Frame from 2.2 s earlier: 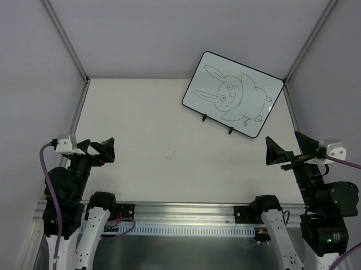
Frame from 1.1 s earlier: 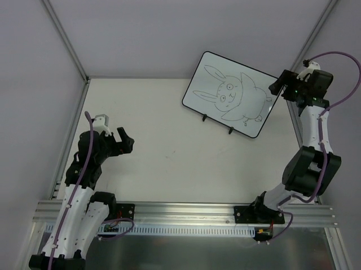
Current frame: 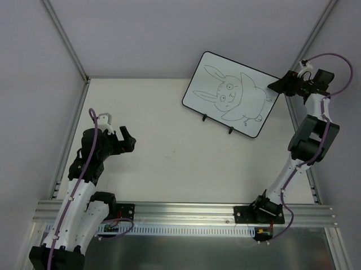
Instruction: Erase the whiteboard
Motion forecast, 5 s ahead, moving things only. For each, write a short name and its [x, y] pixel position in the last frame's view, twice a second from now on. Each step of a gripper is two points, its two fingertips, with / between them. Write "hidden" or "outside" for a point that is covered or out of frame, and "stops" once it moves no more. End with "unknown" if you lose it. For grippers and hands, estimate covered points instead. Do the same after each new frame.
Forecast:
robot's left gripper: [116, 141]/[135, 139] [116, 141]/[135, 139] [116, 139]/[135, 138] [113, 140]/[132, 135] [113, 141]/[131, 133] stops
robot's right gripper: [269, 86]/[276, 88] [268, 91]/[268, 91] [264, 104]/[264, 104] [263, 110]/[263, 110] [263, 112]/[264, 113] [254, 121]/[260, 124] [267, 120]/[283, 126] [226, 123]/[244, 126] [207, 125]/[220, 129] [211, 130]/[220, 136] [211, 133]/[217, 138]

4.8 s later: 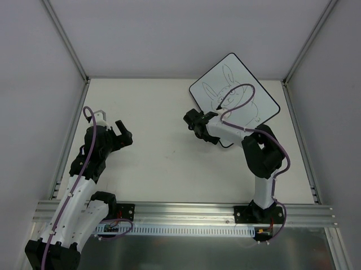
black-framed whiteboard: [232, 100] [232, 100] [232, 100] [231, 101] [214, 112] [200, 122] [195, 125] stops
robot's right gripper: [211, 132]/[219, 137] [211, 132]/[217, 137] [213, 135]/[216, 137] [213, 138]/[215, 140] [203, 155]/[205, 156] [197, 168]/[199, 168] [194, 172]/[202, 173] [189, 170]/[208, 169] [237, 136]/[257, 141] [236, 120]/[250, 123] [237, 119]/[241, 119]

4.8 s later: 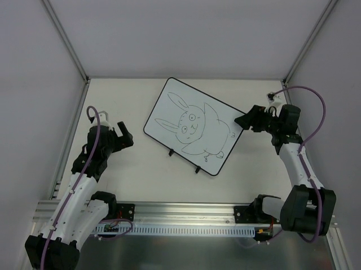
green eraser: hidden hidden hidden hidden [105, 148] [105, 148] [105, 148] [113, 142] [139, 123] [158, 113] [170, 117]
robot's left gripper: [112, 141]/[131, 135] [113, 141]/[132, 136] [112, 144]/[131, 138] [99, 152]/[116, 142] [97, 152]/[110, 143] [101, 151]/[111, 144] [99, 151]/[110, 144] [105, 145]/[107, 144] [145, 114]/[147, 114] [159, 114]/[161, 114] [164, 114]/[166, 114]
robot's right gripper: [236, 119]/[245, 119] [237, 122]/[238, 122] [241, 129]/[241, 129] stops

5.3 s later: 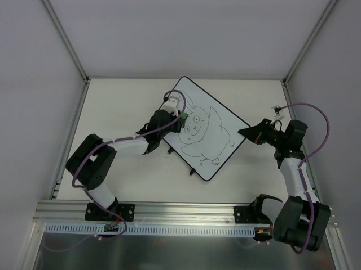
green eraser: [183, 120] [181, 125] [159, 118] [164, 118] [172, 123] [174, 125] [193, 122] [180, 105] [177, 93] [190, 98] [196, 104]
robot's left gripper: [181, 119]/[184, 120] [177, 123]/[179, 123] [157, 116]/[159, 116] [166, 117]/[168, 117] [169, 122]/[171, 122] [171, 125]/[174, 125] [193, 126]/[195, 126] [179, 105]/[181, 105] [175, 90]/[177, 90] [188, 99]/[190, 100] [197, 105]/[199, 106]

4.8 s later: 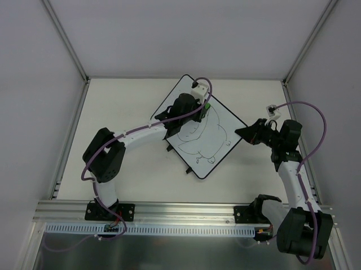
green eraser: [205, 110] [181, 97] [179, 93] [197, 105] [196, 111] [185, 110] [201, 115] [197, 116] [180, 124] [213, 127] [193, 128]
robot's left gripper: [203, 109]/[205, 110] [177, 95]/[179, 96] [176, 91]/[178, 91] [189, 98]/[191, 99] [210, 126]/[212, 128] [181, 108]/[183, 108] [203, 113]/[205, 114] [198, 117]/[200, 117] [179, 126]/[181, 125] [211, 129]/[214, 129] [191, 133]/[193, 133]

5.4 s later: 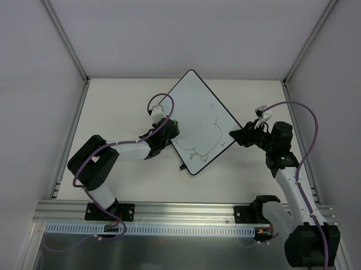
green eraser: [175, 128] [180, 138] [185, 142] hidden hidden hidden [207, 154] [202, 154] [190, 155] hidden hidden
robot's left gripper: [173, 129]/[176, 128] [179, 136]/[181, 135] [182, 142]/[184, 141] [172, 137]/[174, 137] [177, 142]/[179, 141] [206, 153]/[208, 153] [205, 154]/[207, 154] [201, 154]/[203, 153] [192, 155]/[195, 154] [179, 155]/[182, 154] [191, 149]/[194, 150]

